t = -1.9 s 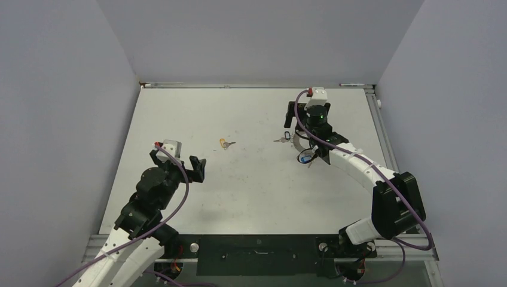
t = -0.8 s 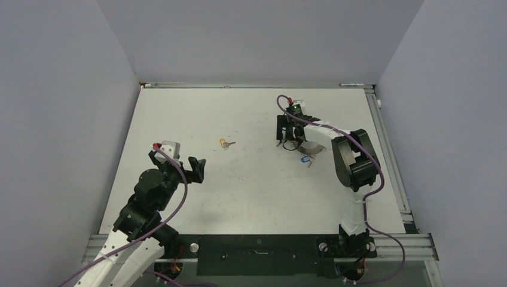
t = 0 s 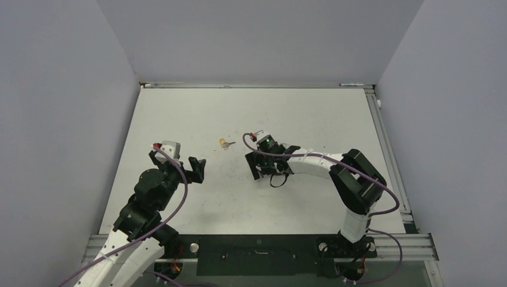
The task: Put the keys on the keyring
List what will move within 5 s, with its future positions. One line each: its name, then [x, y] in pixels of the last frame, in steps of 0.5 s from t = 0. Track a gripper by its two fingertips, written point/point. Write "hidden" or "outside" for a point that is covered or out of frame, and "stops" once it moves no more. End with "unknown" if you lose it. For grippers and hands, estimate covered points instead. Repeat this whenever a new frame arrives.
large metal keyring disc with attached keys: [282, 162] [271, 180] [271, 180] [271, 180] [271, 180] [271, 180] [271, 180] [273, 181] [264, 177] [252, 180] [246, 190]
robot's left gripper: [179, 155]/[205, 159] [179, 155]/[205, 159] [178, 155]/[204, 159] [178, 154]/[204, 159] [178, 154]/[204, 159] [178, 154]/[204, 159] [178, 154]/[204, 159] [178, 154]/[204, 160] [179, 154]/[204, 160] [185, 154]/[209, 163] [206, 161]/[222, 183]
robot's right gripper: [254, 175]/[272, 166] [256, 170]/[275, 161] [247, 170]/[261, 164] [248, 165]/[256, 161] [253, 162]/[258, 161] [255, 161]/[258, 160] [256, 163]/[259, 162] [257, 163]/[259, 163] [254, 156]/[256, 155] [248, 166]/[250, 164] [240, 180]/[240, 177]

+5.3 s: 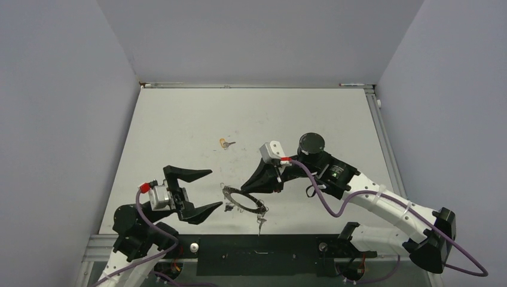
large metal keyring disc with attached keys: [244, 200] [244, 205] [236, 204] [229, 208] stops
robot's left gripper: [211, 170]/[222, 201] [224, 179]/[226, 207] [226, 179]/[228, 204] [228, 179]/[229, 205] [227, 184]/[228, 203] [228, 190]/[229, 199] [225, 184]/[227, 192] [222, 181]/[223, 183] [204, 158]/[217, 168] [207, 167]/[223, 174] [204, 168]/[225, 178]
robot's right gripper: [242, 191]/[241, 188] [242, 195]/[241, 193] [230, 196]/[229, 193] [224, 199]/[222, 196] [221, 202]/[220, 200] [218, 197]/[217, 195] [218, 195]/[216, 185] [223, 189]/[221, 172] [241, 182]/[250, 172] [248, 190]/[257, 186] [239, 218]/[247, 213]

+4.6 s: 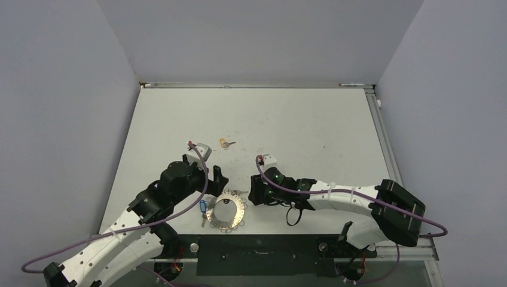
robot's left gripper: [208, 170]/[227, 179] [201, 166]/[222, 176] [200, 165]/[221, 176] [226, 182]/[239, 206] [238, 207]/[238, 223] [241, 221]/[239, 229] [241, 222]/[240, 229] [241, 222]/[240, 226] [242, 220]/[242, 222] [245, 217]/[245, 218] [248, 203]/[248, 205]
robot's right gripper: [249, 198]/[258, 195] [241, 220]/[248, 215] [244, 219]/[251, 216] [282, 163]/[300, 168] [299, 150]/[316, 154] [299, 149]/[315, 153] [298, 148]/[314, 152] [297, 148]/[313, 152] [297, 148]/[312, 151] [295, 148]/[309, 151] [293, 146]/[304, 144]

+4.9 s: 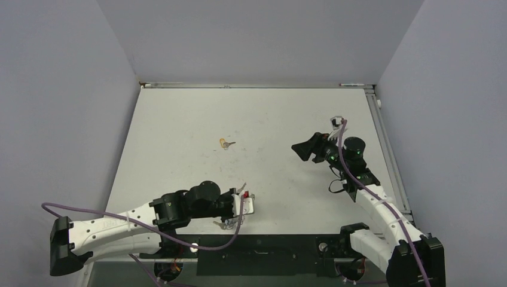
large metal keyring disc with attached keys: [232, 211] [239, 205] [246, 200] [243, 198] [240, 200] [240, 196] [243, 179] [242, 179] [247, 186] stops
robot's left gripper: [248, 205]/[249, 207] [246, 193]/[246, 195] [240, 185]/[241, 187] [238, 185]/[239, 187] [238, 185]/[238, 187] [229, 169]/[237, 186] [233, 169]/[242, 196] [237, 161]/[247, 186] [245, 170]/[249, 186] [247, 175]/[248, 181] [248, 180]/[248, 182]
robot's right gripper: [293, 146]/[305, 145] [280, 160]/[286, 146] [258, 185]/[259, 170] [242, 190]/[241, 180] [239, 188]/[239, 186] [238, 185]/[238, 183] [245, 167]/[246, 165] [246, 165]/[247, 163] [245, 172]/[246, 170] [246, 178]/[247, 176] [246, 185]/[247, 182]

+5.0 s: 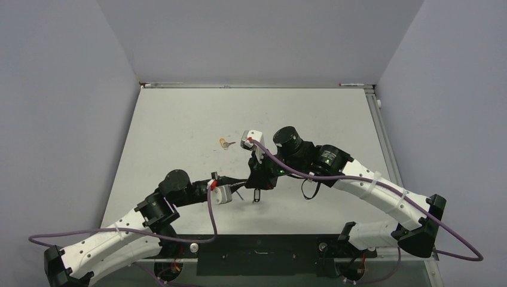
large metal keyring disc with attached keys: [246, 182] [245, 186] [239, 187] [239, 185] [238, 183] [213, 161] [200, 150] stops
robot's left gripper: [248, 180]/[248, 183] [246, 183]/[247, 185] [243, 183]/[244, 185] [236, 184]/[236, 186] [230, 182]/[230, 184] [204, 158]/[205, 160] [190, 149]/[192, 150] stops
robot's right gripper: [246, 185]/[246, 183] [244, 187]/[245, 183] [241, 176]/[246, 159] [258, 149]/[270, 134] [257, 137]/[276, 125] [256, 116]/[277, 113] [232, 139]/[247, 138] [221, 149]/[231, 149] [221, 149]/[227, 149] [224, 147]/[228, 147] [225, 147]/[227, 147]

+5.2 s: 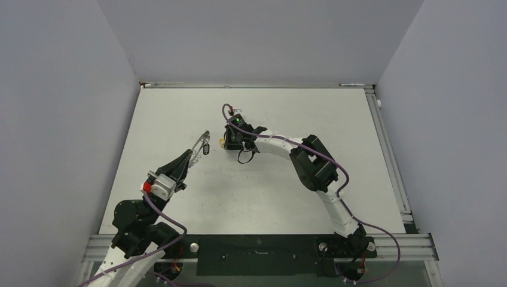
large metal keyring disc with attached keys: [198, 148] [199, 148] [200, 148] [205, 151] [212, 155] [219, 160] [228, 167] [236, 178] [241, 189] stops
key with yellow tag: [227, 143] [231, 151] [238, 141] [248, 152] [255, 162] [262, 171] [267, 181] [270, 186] [270, 184] stops
robot's left gripper: [190, 149]/[192, 150] [190, 149]/[192, 150] [192, 149]/[194, 150] [194, 149]/[196, 150] [198, 151]/[200, 153] [213, 159]/[214, 161] [222, 168]/[223, 170] [228, 177]/[229, 179] [233, 186]/[234, 188] stops
robot's right gripper: [226, 147]/[227, 147] [233, 150]/[235, 150] [238, 138]/[240, 137] [249, 155]/[251, 154] [252, 156]/[254, 156] [262, 170]/[264, 170] [261, 166]/[276, 161] [256, 184]/[266, 159] [241, 203]/[243, 180] [234, 200]/[235, 185] [233, 195]/[234, 187]

